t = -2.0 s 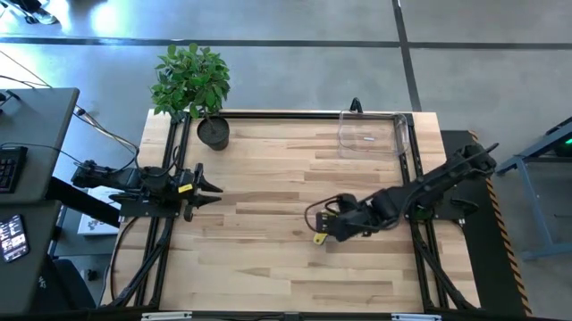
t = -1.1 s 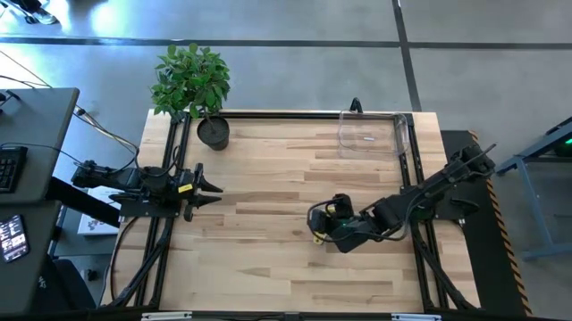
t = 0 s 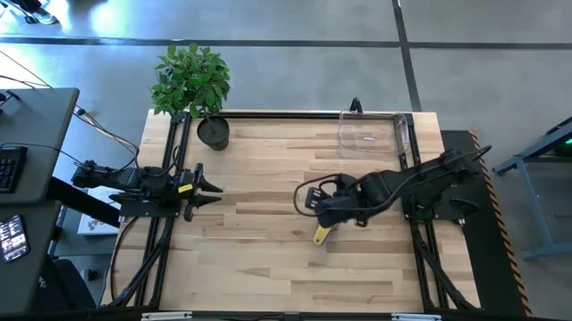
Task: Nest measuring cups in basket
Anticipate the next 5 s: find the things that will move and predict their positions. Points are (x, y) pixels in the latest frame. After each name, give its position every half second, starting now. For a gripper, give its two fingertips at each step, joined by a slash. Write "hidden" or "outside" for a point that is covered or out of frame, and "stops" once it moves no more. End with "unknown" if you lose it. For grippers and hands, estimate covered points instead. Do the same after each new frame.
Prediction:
robot's right gripper: (321, 209)/(326, 211) (325, 219)/(332, 222) (318, 226)/(334, 233) (314, 229)/(334, 238) (314, 228)/(331, 236) (316, 230)/(330, 237) (320, 233)/(328, 236) (323, 237)/(330, 239) (321, 236)/(329, 238) (315, 232)/(322, 234) (317, 218)/(325, 221)

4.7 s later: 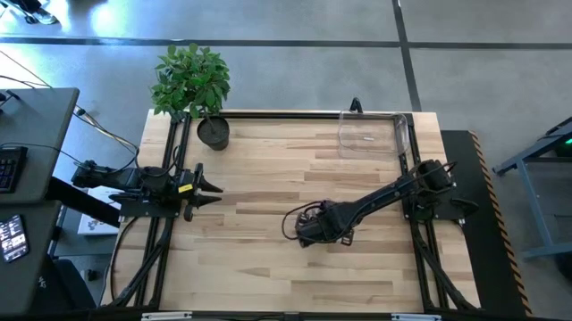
robot's right gripper: (314, 230)/(322, 233) (323, 204)/(331, 206) (345, 157)/(353, 157) (367, 133)/(374, 131) (369, 140)/(375, 138) (371, 144)/(376, 141) (370, 147)/(376, 144) (369, 146)/(375, 143) (367, 147)/(376, 143) (368, 142)/(377, 137) (348, 123)/(357, 119)

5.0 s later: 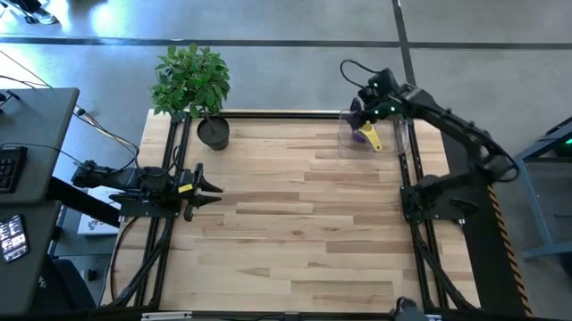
robot's right gripper: (348, 123)/(357, 119) (328, 127)/(332, 118) (345, 147)/(349, 135) (354, 163)/(356, 152) (352, 181)/(353, 170) (351, 189)/(352, 179) stops

